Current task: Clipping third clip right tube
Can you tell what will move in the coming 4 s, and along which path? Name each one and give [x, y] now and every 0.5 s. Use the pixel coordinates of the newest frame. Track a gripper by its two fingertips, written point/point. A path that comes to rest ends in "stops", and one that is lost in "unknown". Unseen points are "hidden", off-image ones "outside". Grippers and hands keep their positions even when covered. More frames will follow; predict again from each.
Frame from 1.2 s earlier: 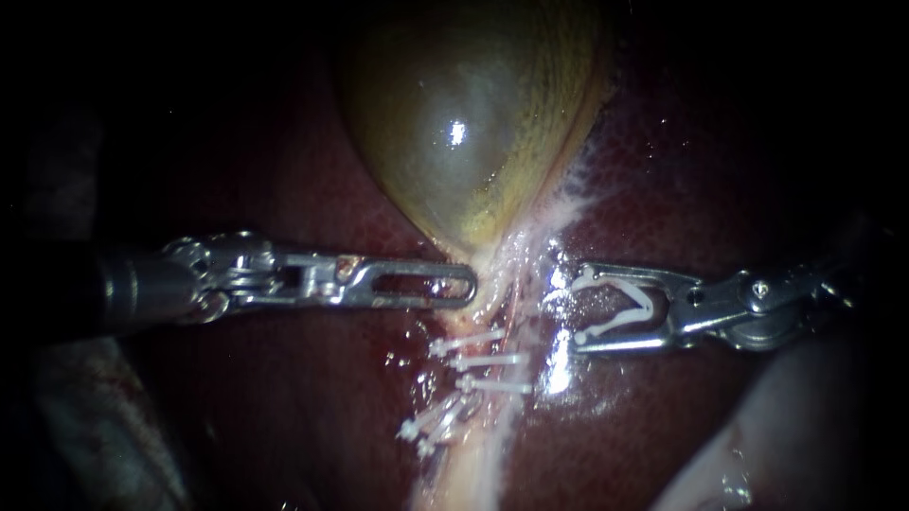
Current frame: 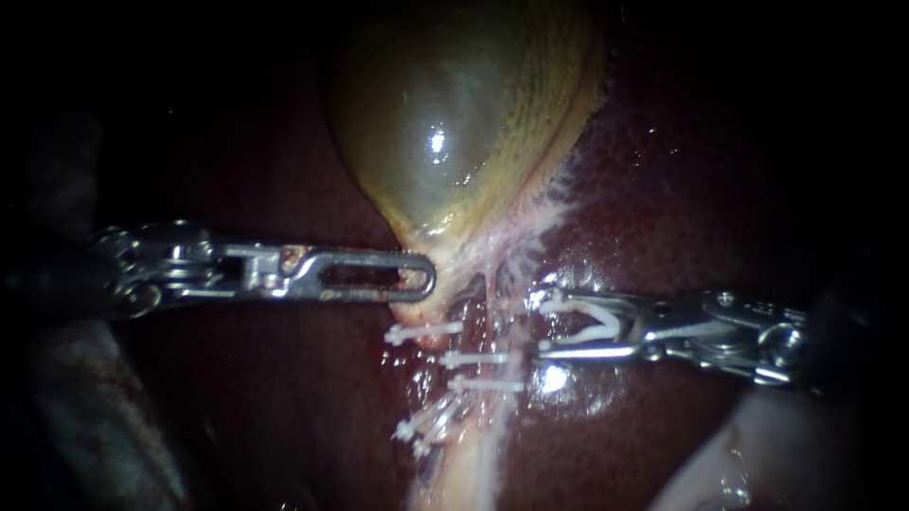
white surgical clip: [582, 322] [551, 316] [527, 322] [517, 320] [507, 317] [500, 315] [497, 313] stops
right gripper: [548, 294]/[538, 355] [519, 292]/[508, 345] [493, 302]/[483, 348] [485, 301]/[473, 345] [476, 299]/[462, 342] [470, 299]/[455, 338] [468, 300]/[451, 331] [465, 302]/[448, 324] [463, 302]/[446, 319]

